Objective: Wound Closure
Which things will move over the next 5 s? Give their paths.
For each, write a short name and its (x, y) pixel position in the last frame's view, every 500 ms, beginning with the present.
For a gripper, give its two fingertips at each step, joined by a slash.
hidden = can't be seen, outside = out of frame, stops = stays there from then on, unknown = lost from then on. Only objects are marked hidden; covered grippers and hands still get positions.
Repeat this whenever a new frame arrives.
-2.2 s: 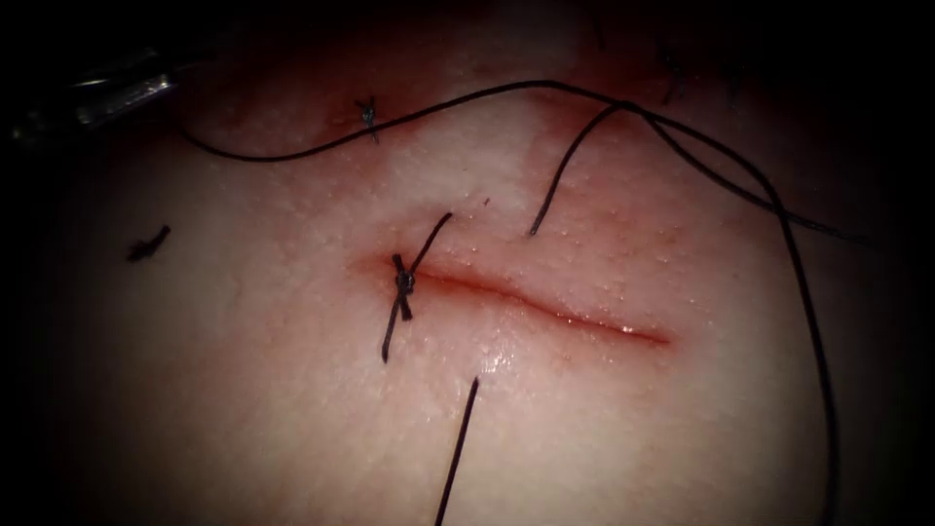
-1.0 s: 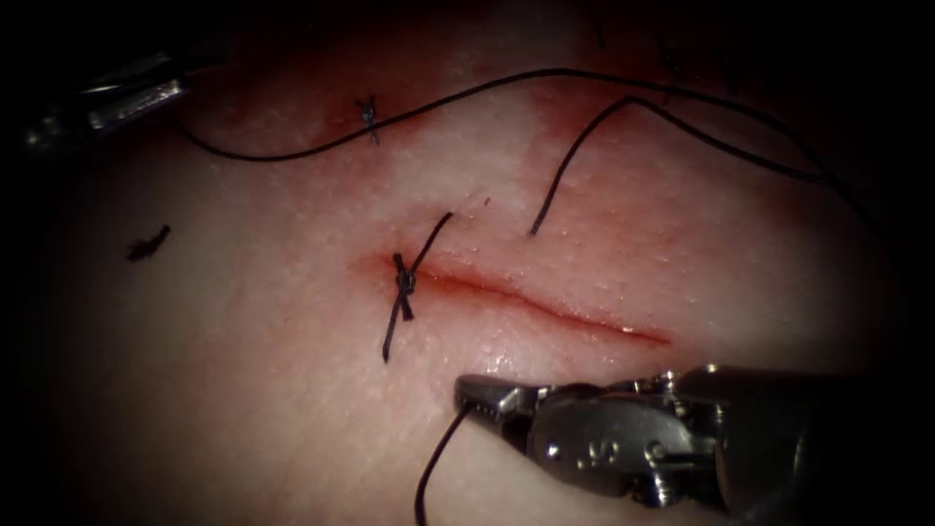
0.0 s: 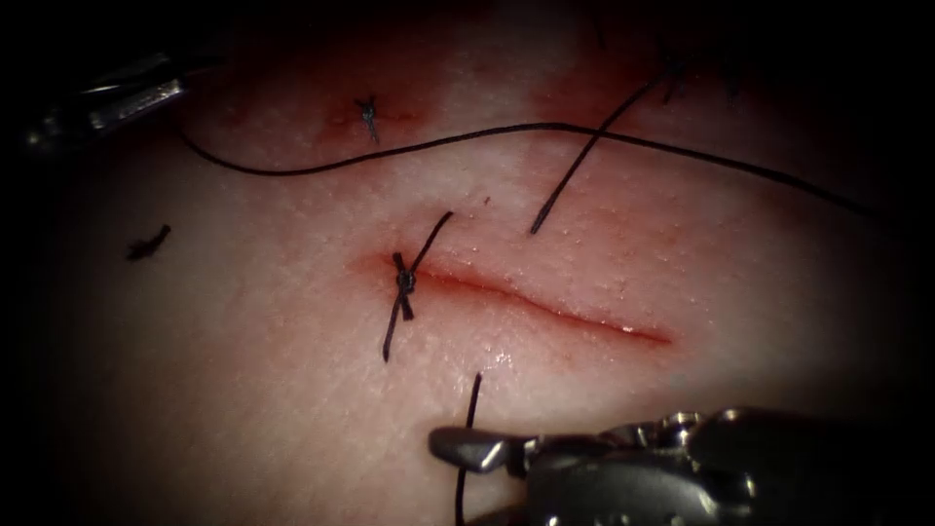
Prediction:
black suture thread: (577, 197) (577, 194) (572, 204) (564, 220) (555, 236) (572, 206) (581, 183) (577, 183) (571, 179) (554, 171) (548, 168)
curved metal needle: (180, 80) (183, 80) (185, 80) (186, 80) (186, 80) hidden hidden hidden (438, 113) (393, 152) (375, 168)
left gripper: (168, 60)/(181, 86) (174, 60)/(187, 89) (177, 62)/(189, 90) (179, 63)/(191, 91) (180, 64)/(191, 92) outside outside outside (361, 52)/(403, 170) (247, 65)/(316, 157) outside
right gripper: (431, 440)/(462, 524) (452, 367)/(476, 449) (445, 420)/(455, 460) outside outside outside (467, 430)/(482, 496) (539, 313)/(526, 405) (568, 241)/(537, 305) (557, 189)/(527, 223) (557, 164)/(527, 196)

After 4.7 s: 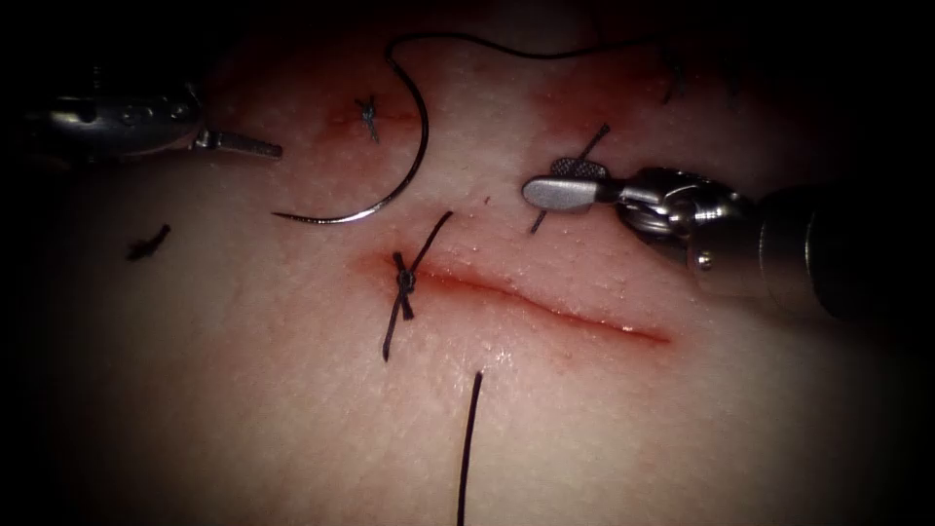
black suture thread: (548, 168) (548, 168) (548, 168) (548, 168) (574, 229) (584, 250) (562, 190) (530, 157) (504, 153) (548, 164) (570, 178)
left gripper: (202, 70)/(280, 152) outside outside outside outside (469, 378)/(473, 401) (403, 266)/(409, 286) (403, 245)/(415, 287) (368, 168)/(435, 346) (380, 113)/(454, 336) (437, 146)/(466, 267)
right gripper: (552, 168)/(523, 190) (560, 162)/(530, 200) (568, 155)/(537, 210) (576, 149)/(544, 221) (616, 181)/(586, 252) (589, 235)/(567, 315) (430, 333)/(428, 438) (359, 340)/(350, 436) (408, 355)/(403, 373) (432, 352)/(428, 370) (441, 348)/(437, 365)

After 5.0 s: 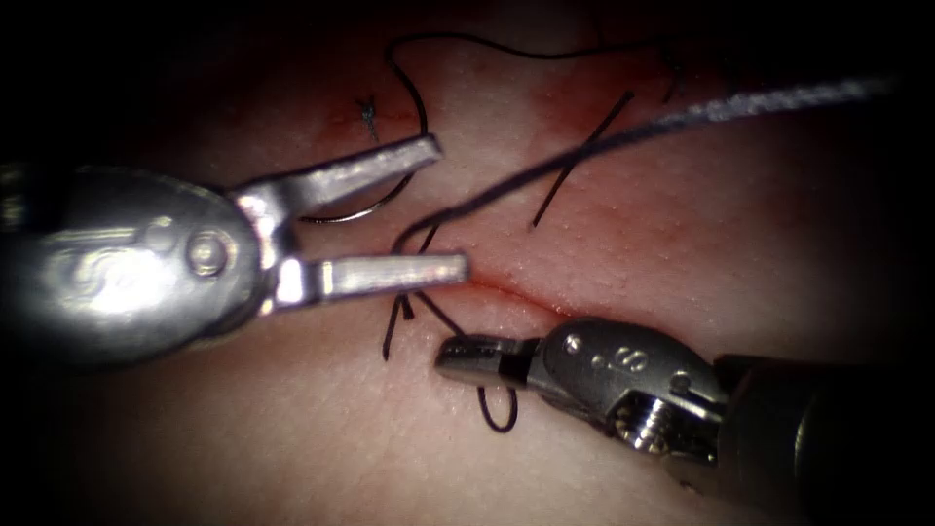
black suture thread: (570, 178) (577, 193) (560, 231) (546, 252) (543, 259) (563, 251) (567, 253) (561, 261) (556, 269) (572, 262) (593, 252)
left gripper: (437, 146)/(466, 267) (370, 158)/(378, 193) (260, 168)/(267, 194) (243, 204)/(250, 226) (234, 206)/(242, 228) (288, 190)/(295, 213) (339, 233)/(344, 256) (394, 315)/(400, 338) (449, 397)/(455, 419) (461, 348)/(465, 369) (463, 267)/(464, 286)
right gripper: (441, 348)/(437, 365) (450, 349)/(446, 367) (501, 314)/(499, 365) (548, 273)/(553, 374) (552, 257)/(557, 316) (472, 282)/(470, 295) (435, 279)/(426, 308) (430, 253)/(409, 307) (425, 226)/(392, 306) (407, 245)/(384, 335) (386, 276)/(378, 372)

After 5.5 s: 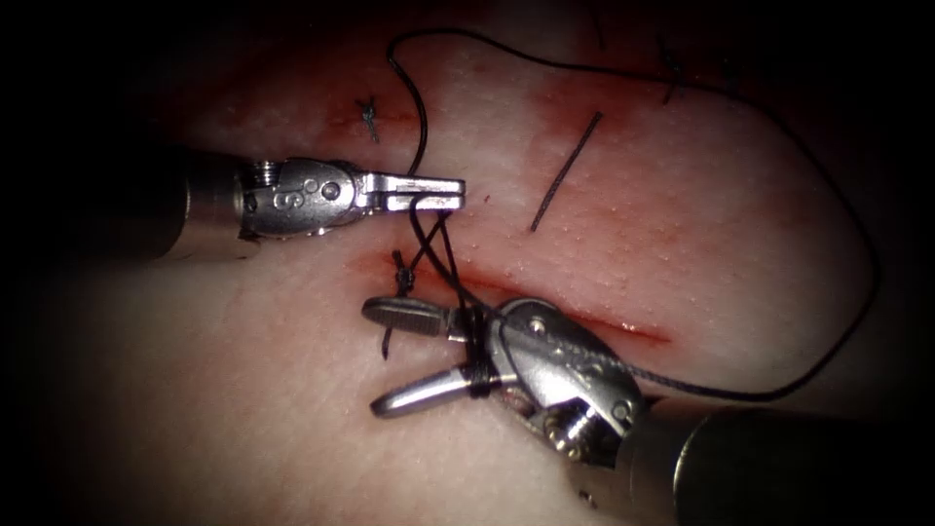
black suture thread: (614, 241) (614, 241) (614, 241) (614, 241) (614, 227) (611, 218) (606, 215) (606, 209) (602, 195) (577, 155) (541, 148)
left gripper: (465, 186)/(463, 203) (495, 216)/(494, 234) (526, 247)/(525, 264) (557, 278)/(557, 295) (565, 252)/(565, 269) (561, 236)/(561, 252) (538, 227)/(538, 244) (505, 187)/(505, 205) (488, 134)/(488, 152) (531, 40)/(531, 57) (533, 6)/(535, 23)
right gripper: (365, 307)/(373, 409) (432, 272)/(428, 351) (499, 237)/(484, 293) (565, 202)/(539, 235) (564, 192)/(535, 219) (547, 180)/(525, 198) (514, 181)/(508, 188) (499, 237)/(489, 247) (489, 288)/(475, 299) (501, 311)/(483, 321) (504, 323)/(486, 333)

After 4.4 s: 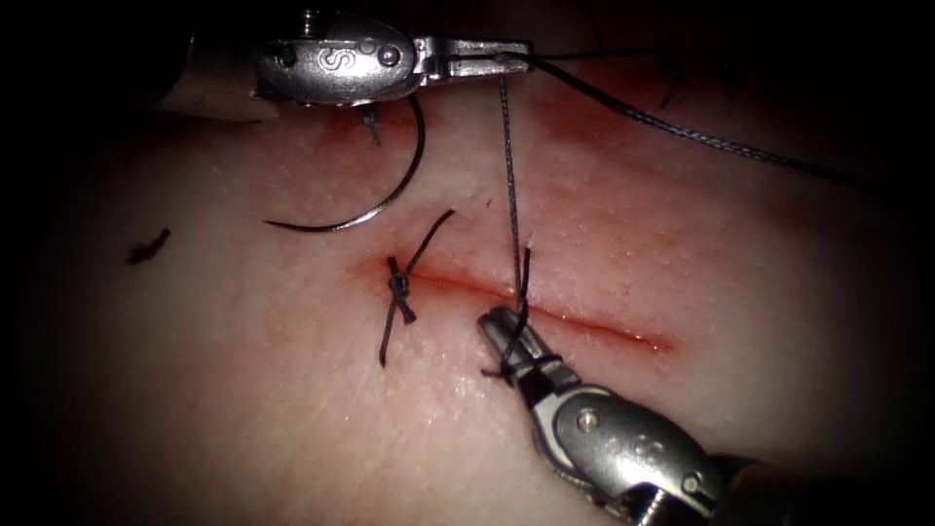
black suture thread: (584, 158) (548, 146) (518, 155) (513, 162) (508, 166) (512, 168) (523, 168) (525, 170) (514, 177) (504, 196) (514, 228)
left gripper: (530, 48)/(530, 66) (533, 6)/(535, 23) outside outside outside outside outside outside outside outside (409, 215)/(413, 238)
right gripper: (500, 310)/(482, 320) (504, 316)/(486, 326) (503, 349)/(484, 358) (496, 366)/(477, 378) (477, 377)/(458, 391) (462, 379)/(443, 393) (450, 374)/(432, 387) (441, 383)/(423, 397) (433, 401)/(403, 442) (427, 400)/(389, 467) (433, 360)/(419, 390)

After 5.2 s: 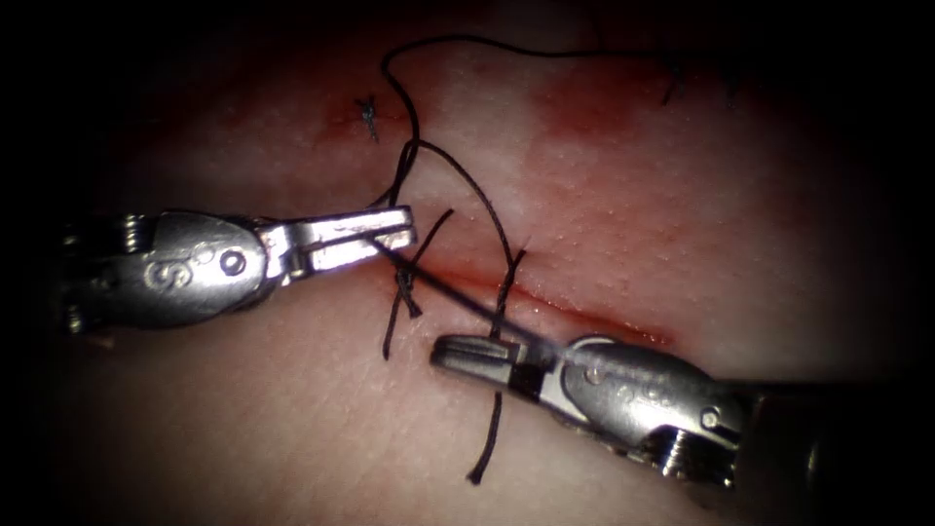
black suture thread: (519, 241) (543, 279) (519, 285) (556, 257) (574, 248) (564, 253) (555, 259) (555, 263) (560, 267) (558, 279) (561, 252)
left gripper: (409, 215)/(413, 238) (417, 331)/(423, 357) (392, 403)/(396, 427) (378, 350)/(382, 370) (412, 321)/(414, 341) (457, 314)/(458, 333) (466, 327)/(467, 347) (463, 346)/(463, 367) (456, 360)/(456, 379) (438, 433)/(438, 454) outside
right gripper: (435, 343)/(431, 359) (402, 285)/(399, 301) (336, 240)/(332, 256) (363, 239)/(358, 256) (404, 306)/(408, 321) (449, 411)/(464, 431) (448, 451)/(490, 490) (426, 452)/(496, 509) (449, 460)/(483, 489) (467, 422)/(480, 435) (481, 356)/(492, 370)

